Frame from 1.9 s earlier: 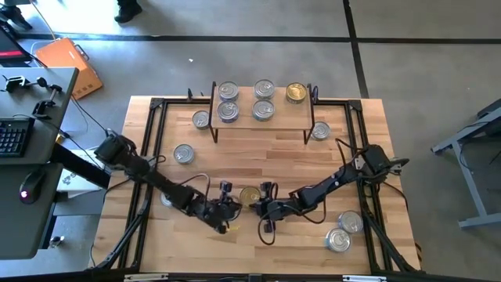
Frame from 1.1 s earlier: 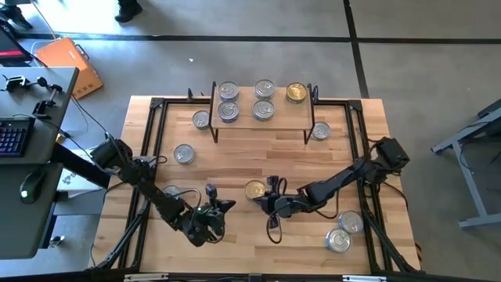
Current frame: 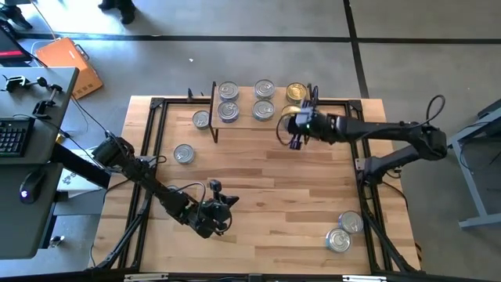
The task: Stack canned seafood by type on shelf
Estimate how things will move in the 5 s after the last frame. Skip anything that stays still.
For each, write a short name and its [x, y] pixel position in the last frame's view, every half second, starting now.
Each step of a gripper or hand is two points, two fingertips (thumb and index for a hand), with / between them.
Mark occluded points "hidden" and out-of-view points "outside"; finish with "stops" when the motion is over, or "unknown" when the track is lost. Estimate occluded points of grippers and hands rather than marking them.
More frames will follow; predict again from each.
blue-labelled silver can: [171, 197] [171, 197] [171, 197] [171, 197] [171, 197] hidden hidden hidden [196, 211] [213, 208] [231, 206]
robot's left gripper: [239, 198]/[239, 198] [239, 198]/[239, 198] [228, 197]/[228, 197] [211, 195]/[211, 195] [202, 188]/[202, 188] [186, 191]/[188, 195] [184, 195]/[187, 204] [210, 217]/[209, 225] [191, 221]/[189, 228] [213, 218]/[212, 224] [240, 216]/[237, 223]
robot's right gripper: [286, 121]/[286, 121] [289, 121]/[291, 118] [282, 171]/[283, 166] [305, 204]/[305, 203] [300, 198]/[300, 198] [291, 195]/[291, 195] [273, 203]/[273, 203] [255, 208]/[255, 208] stops

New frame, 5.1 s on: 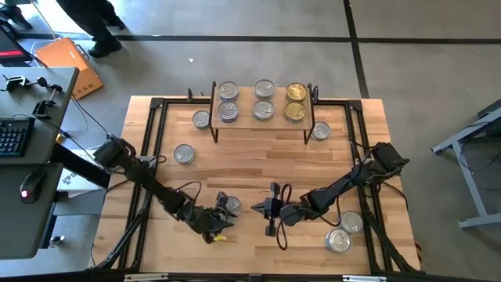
blue-labelled silver can: [231, 206] [232, 204] [232, 203] [232, 165] [229, 109] [226, 82] [227, 84] [228, 86] [229, 87] [237, 98] [241, 104]
hand on the left: outside outside outside outside outside [182, 273]/[174, 265] [185, 269]/[176, 262] [188, 266]/[177, 259] [185, 266]/[176, 258] [181, 262]/[177, 251] [182, 265]/[179, 252]
robot's left gripper: [237, 217]/[234, 224] [231, 207]/[230, 213] [234, 213]/[234, 213] [234, 197]/[234, 197] [232, 113]/[232, 113] [229, 92]/[229, 92] [230, 92]/[230, 92] [230, 94]/[230, 94] [230, 92]/[230, 93] [230, 77]/[230, 77] [231, 77]/[231, 77]
robot's right gripper: [252, 208]/[252, 208] [252, 208]/[252, 208] [251, 208]/[251, 208] [266, 200]/[266, 200] [272, 172]/[272, 172] [268, 154]/[268, 154] [267, 158]/[267, 158] [266, 151]/[266, 151] [265, 155]/[265, 155] stops

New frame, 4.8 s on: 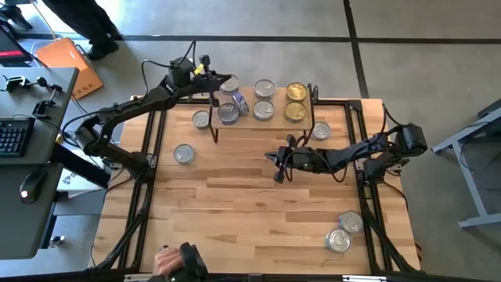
blue-labelled silver can: [240, 103] [242, 107] [242, 106] [243, 103] [242, 101] [243, 98] [264, 119] [268, 130] [265, 134] [255, 143] [248, 147]
hand on the left: [181, 262]/[178, 251] [184, 268]/[181, 255] [184, 271]/[177, 262] [189, 273]/[180, 266] [188, 274]/[179, 266] [178, 272]/[171, 266] [174, 266]/[171, 257] [169, 270]/[166, 262] [167, 273]/[163, 266] outside outside
robot's left gripper: [231, 77]/[231, 77] [233, 80]/[233, 80] [231, 84]/[231, 84] [233, 94]/[233, 94] [234, 92]/[234, 92] [224, 80]/[224, 80] [228, 79]/[228, 79] [228, 89]/[228, 89] [230, 92]/[230, 92] [245, 125]/[245, 125] [257, 149]/[256, 152]
robot's right gripper: [265, 155]/[265, 155] [259, 150]/[260, 146] [241, 117]/[250, 102] [235, 110]/[243, 98] [241, 106]/[244, 101] [243, 104]/[246, 98] [270, 130]/[273, 124] [272, 139]/[275, 133] [272, 141]/[275, 134] [259, 159]/[259, 152] [257, 158]/[258, 151]

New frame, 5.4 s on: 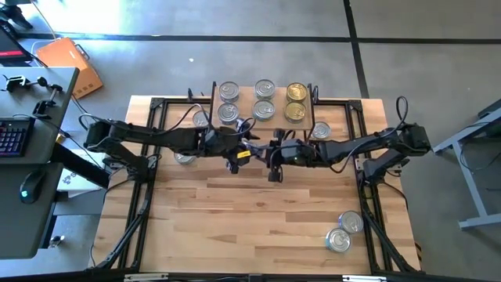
blue-labelled silver can: [248, 146] [247, 146] [247, 146] [247, 143] [243, 128] [236, 105] [230, 86] stops
hand on the left: outside outside outside outside outside outside [186, 273]/[192, 253] [182, 270]/[187, 249] [185, 273]/[192, 250] [183, 276]/[190, 255] [180, 280]/[186, 266]
robot's left gripper: [259, 139]/[254, 153] [253, 141]/[248, 154] [255, 144]/[252, 153] [251, 144]/[249, 150] [243, 104]/[243, 110] [236, 80]/[236, 86] [232, 78]/[232, 84] [229, 78]/[229, 84] [231, 78]/[232, 90] [233, 81]/[233, 94] [230, 82]/[231, 95]
robot's right gripper: [256, 156]/[257, 149] [254, 154]/[255, 148] [254, 156]/[255, 149] [264, 151]/[267, 138] [277, 167]/[280, 156] stops

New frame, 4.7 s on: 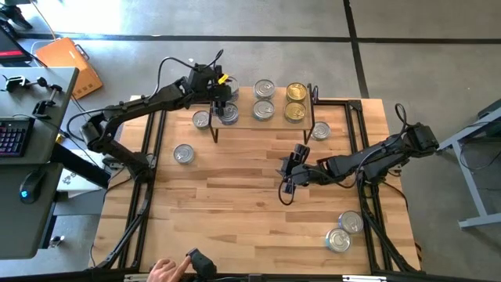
silver can: [337, 240] [337, 240] [337, 240] [337, 240] [337, 240] [326, 233] [308, 221] [289, 209] [282, 205] [279, 204] [276, 197]
hand on the left: [182, 277]/[189, 257] [180, 280]/[186, 266] outside outside outside outside outside outside outside outside outside
robot's left gripper: [231, 82]/[232, 95] [227, 80]/[230, 94] [231, 119]/[234, 132] [214, 136]/[220, 147] [226, 158]/[231, 170] [226, 160]/[231, 172] [230, 158]/[234, 170] [231, 160]/[235, 173] [232, 161]/[235, 174] [232, 160]/[235, 173] [244, 174]/[244, 187]
robot's right gripper: [276, 169]/[279, 160] [275, 168]/[278, 159] [268, 164]/[272, 154] [267, 173]/[270, 163] [269, 185]/[270, 175] [323, 227]/[326, 221] [329, 240]/[330, 239] [294, 209]/[294, 209] [287, 217]/[286, 211] [283, 216]/[280, 209] [280, 206]/[279, 206]

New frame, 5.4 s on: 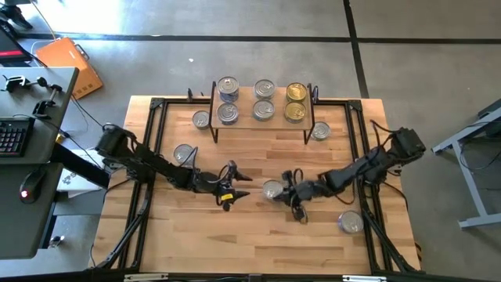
silver can: [273, 190] [262, 180] [261, 181] [256, 183] [253, 179] [253, 177] [240, 164] [241, 165] [249, 177] [253, 183] [253, 183]
robot's left gripper: [253, 181]/[250, 193] [255, 176]/[252, 188] [258, 173]/[256, 185] [256, 178]/[256, 184] [253, 175]/[253, 181] [252, 174]/[252, 181] [243, 171]/[244, 180] [244, 168]/[245, 173] [253, 186]/[252, 190] stops
robot's right gripper: [274, 199]/[274, 199] [262, 185]/[262, 185] [262, 185]/[262, 185] [259, 190]/[258, 184] [257, 186]/[257, 181] [259, 186]/[259, 185] [262, 191]/[262, 191] [254, 187]/[254, 179] [254, 196]/[253, 188] [254, 201]/[252, 193] [258, 196]/[255, 189]

